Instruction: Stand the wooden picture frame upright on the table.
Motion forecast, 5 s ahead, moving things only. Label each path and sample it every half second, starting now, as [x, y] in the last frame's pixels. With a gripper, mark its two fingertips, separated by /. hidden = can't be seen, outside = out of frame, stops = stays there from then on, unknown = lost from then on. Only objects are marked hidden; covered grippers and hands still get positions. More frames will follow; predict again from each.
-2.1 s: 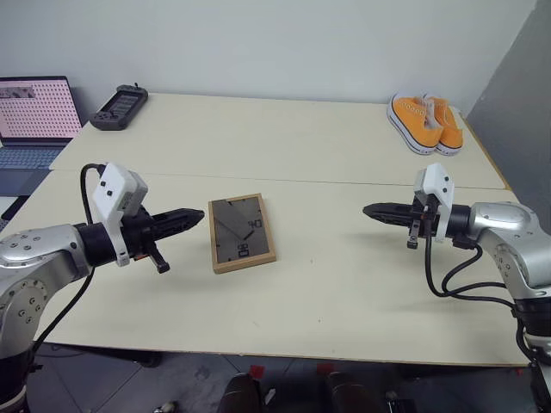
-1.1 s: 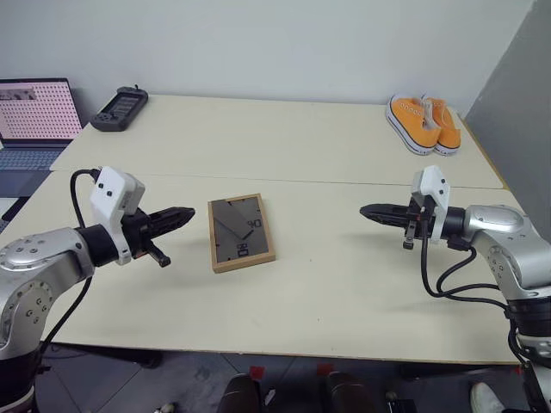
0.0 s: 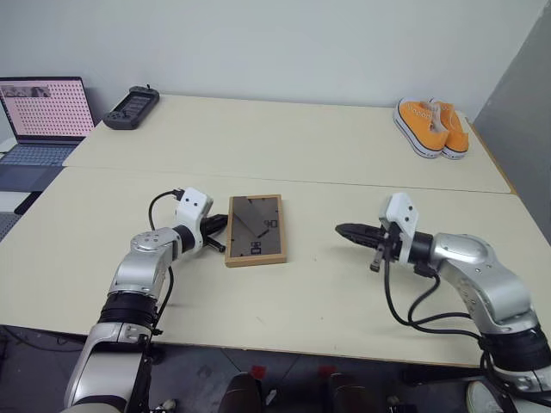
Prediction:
wooden picture frame: [256, 230] [287, 235] [291, 237] [292, 237] [300, 237] [311, 236] [311, 236] [311, 236] [310, 236] [305, 234] [294, 227]
left gripper: [231, 218]/[228, 220] [263, 223]/[260, 225] [257, 250]/[255, 252] [273, 246]/[270, 248] [268, 256]/[265, 258] [265, 246]/[263, 248] [263, 246]/[261, 247] [260, 244]/[257, 244] [281, 246]/[276, 249] [291, 243]/[284, 248] [291, 237]/[285, 241]
right gripper: [335, 228]/[337, 230] [350, 236]/[352, 237] [351, 233]/[354, 235] [363, 246]/[365, 248] [364, 244]/[367, 246] [365, 242]/[368, 244] [361, 245]/[362, 247] [355, 248]/[357, 250] [354, 232]/[356, 233] [334, 239]/[336, 239] [324, 242]/[326, 241]

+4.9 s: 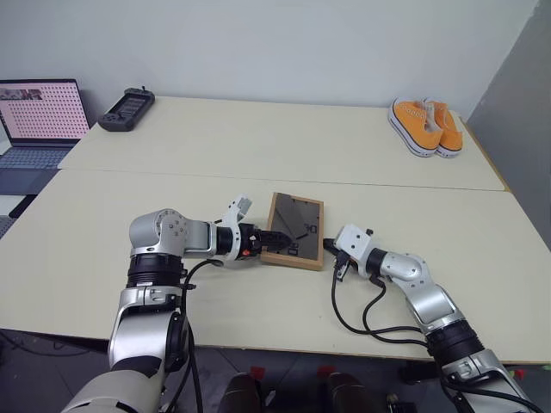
wooden picture frame: [294, 231] [291, 213] [288, 196] [288, 164] [307, 153] [309, 149] [308, 147] [316, 139] [317, 136] [312, 131] [304, 140]
left gripper: [292, 240]/[286, 244] [285, 225]/[280, 229] [279, 210]/[274, 214] [276, 188]/[270, 190] [290, 184]/[283, 183] [292, 180]/[285, 179] [292, 177]/[285, 176] [299, 170]/[292, 169] [300, 167]/[293, 165] [295, 161]/[288, 160] [287, 169]/[281, 169]
right gripper: [322, 243]/[324, 242] [333, 238]/[335, 238] [343, 234]/[346, 234] [338, 181]/[349, 175] [305, 114]/[330, 99] [296, 128]/[323, 109] [305, 137]/[329, 123] [310, 142]/[334, 130] [301, 135]/[336, 125] [323, 146]/[349, 130] [365, 182]/[384, 155]

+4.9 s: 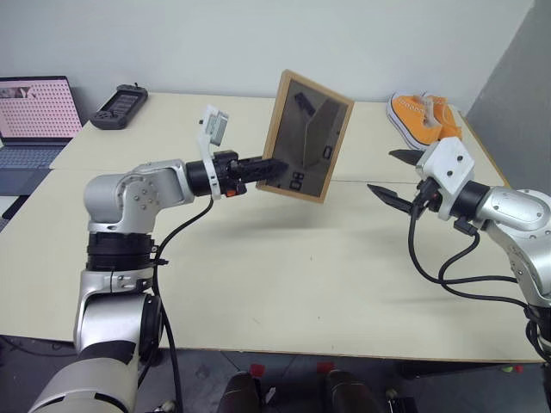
wooden picture frame: [305, 137] [302, 155] [298, 173] [302, 186] [303, 186] [304, 182] [302, 190] [295, 186] [287, 170] [280, 184] [276, 208]
left gripper: [288, 166]/[282, 166] [285, 181]/[278, 183] [282, 197]/[275, 200] [284, 208]/[277, 211] [285, 208]/[279, 210] [285, 201]/[278, 205] [275, 193]/[265, 199] [248, 203]/[229, 188] [224, 237]/[201, 214] [217, 235]/[193, 211] [216, 230]/[192, 205]
right gripper: [367, 185]/[388, 153] [358, 170]/[366, 164] [349, 154]/[344, 175] [340, 157]/[336, 178] [335, 162]/[336, 175] [335, 159]/[336, 172] [332, 166]/[334, 176] [319, 185]/[323, 186] [300, 207]/[308, 197] [290, 227]/[299, 216] [286, 246]/[294, 235]

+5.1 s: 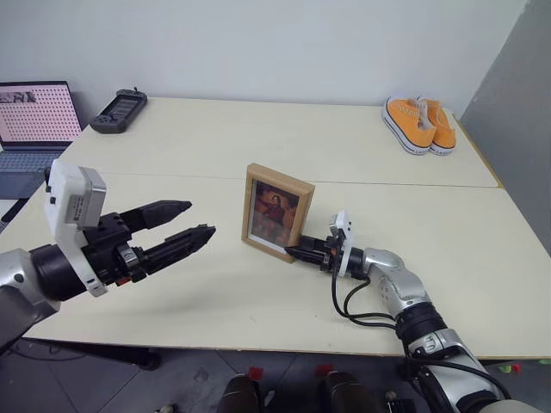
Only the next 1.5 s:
left gripper: [216, 229]/[192, 204] [215, 223]/[191, 200] [220, 223]/[197, 198] [220, 216]/[196, 192]

